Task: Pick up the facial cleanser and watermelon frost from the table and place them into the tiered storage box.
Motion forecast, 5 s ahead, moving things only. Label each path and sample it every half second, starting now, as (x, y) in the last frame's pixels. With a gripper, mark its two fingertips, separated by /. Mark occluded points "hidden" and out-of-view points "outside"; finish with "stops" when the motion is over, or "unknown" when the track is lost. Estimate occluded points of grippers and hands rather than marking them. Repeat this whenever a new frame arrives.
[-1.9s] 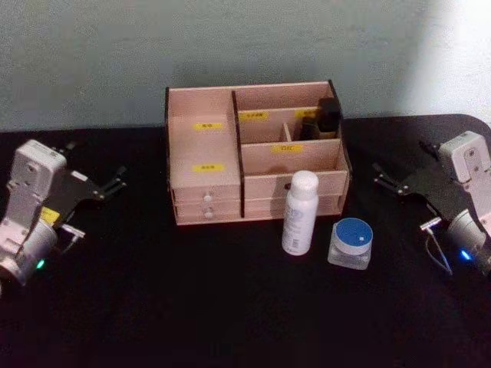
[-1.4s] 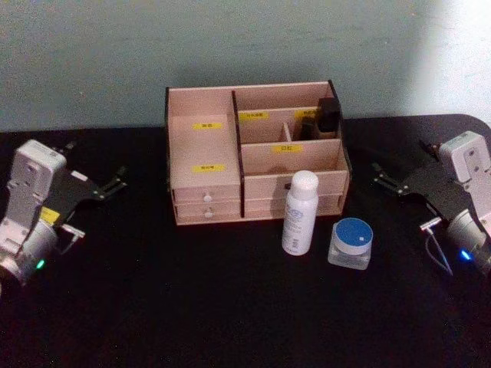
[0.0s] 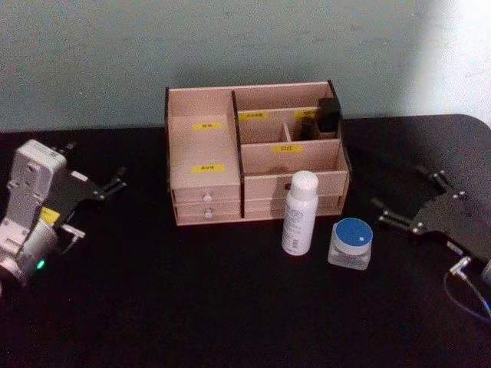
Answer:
robot's right gripper: (374, 203)/(415, 171) (334, 231)/(369, 196) (316, 231)/(349, 197) (303, 227)/(334, 193) (294, 227)/(324, 195) (287, 225)/(317, 193) (283, 222)/(312, 190) (282, 222)/(311, 191) (284, 220)/(310, 192) (288, 215)/(306, 196) (288, 214)/(305, 195)

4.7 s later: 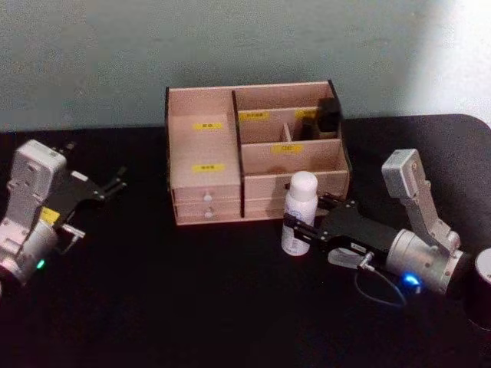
white spray bottle: (299, 214) (300, 208) (303, 168) (300, 128) (293, 100) (282, 92) (276, 90) (272, 97) (269, 106) (271, 113) (271, 115)
robot's right gripper: (288, 215)/(306, 196) (289, 208)/(307, 189) (292, 166)/(310, 148) (292, 117)/(312, 101) (281, 98)/(302, 83) (269, 91)/(290, 76) (263, 88)/(284, 74) (259, 93)/(279, 79) (257, 104)/(277, 91) (259, 113)/(279, 99) (260, 114)/(279, 101)

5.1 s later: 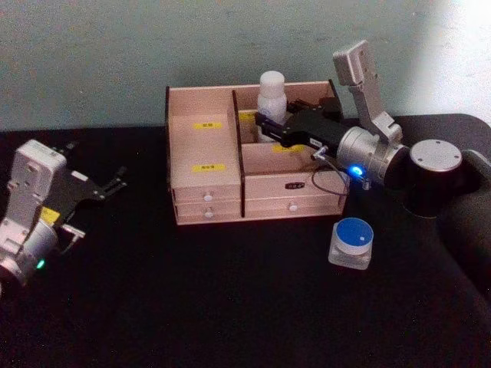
robot's right gripper: (260, 114)/(279, 101) (257, 116)/(282, 99) (254, 119)/(286, 97) (277, 108)/(312, 83) (317, 143)/(353, 115) (346, 203)/(380, 171) (355, 238)/(387, 208) (352, 248)/(383, 219) (349, 248)/(379, 220) (346, 246)/(376, 218) (342, 246)/(372, 219)

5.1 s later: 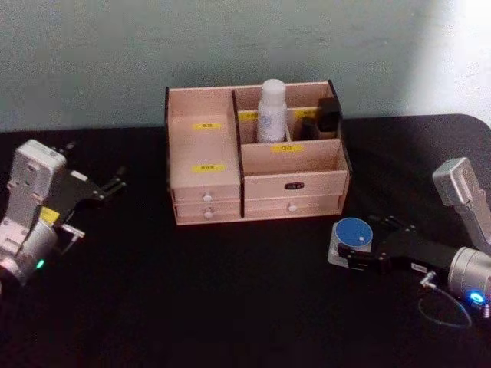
clear jar with blue lid: (351, 244) (351, 244) (351, 244) (350, 243) (350, 243) (349, 242) (340, 233) (319, 210) (297, 188) (264, 167) (232, 149)
robot's right gripper: (342, 247)/(371, 219) (340, 246)/(369, 220) (339, 246)/(369, 219) (340, 245)/(369, 219) (343, 241)/(364, 222) (343, 242)/(365, 222) (337, 235)/(358, 215) (321, 218)/(341, 195) (289, 189)/(309, 164) (256, 160)/(275, 134) (221, 151)/(240, 125)

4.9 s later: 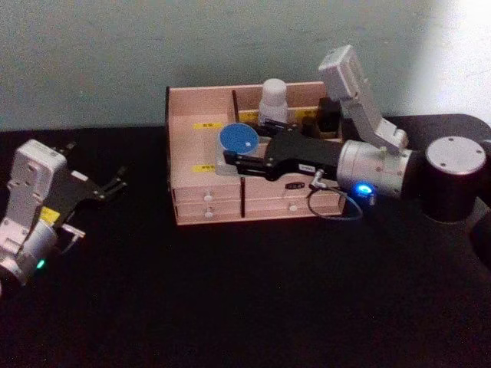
clear jar with blue lid: (237, 149) (215, 148) (207, 145) (207, 145) (208, 147) (209, 148) (207, 148) stops
robot's right gripper: (228, 152)/(246, 126) (204, 150)/(222, 125) (197, 146)/(214, 123) (196, 146)/(214, 124) (197, 148)/(215, 127) (198, 148)/(217, 128) (197, 150)/(219, 127) (196, 153)/(221, 126) (195, 145)/(221, 117) (219, 132)/(245, 103) (312, 146)/(342, 118)

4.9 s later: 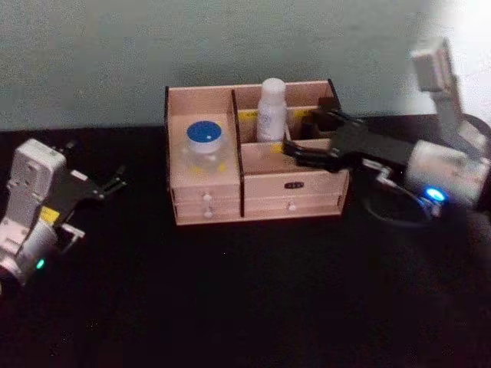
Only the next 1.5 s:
robot's right gripper: (287, 143)/(314, 113) (379, 134)/(422, 116) (391, 150)/(440, 135) (390, 152)/(438, 137)

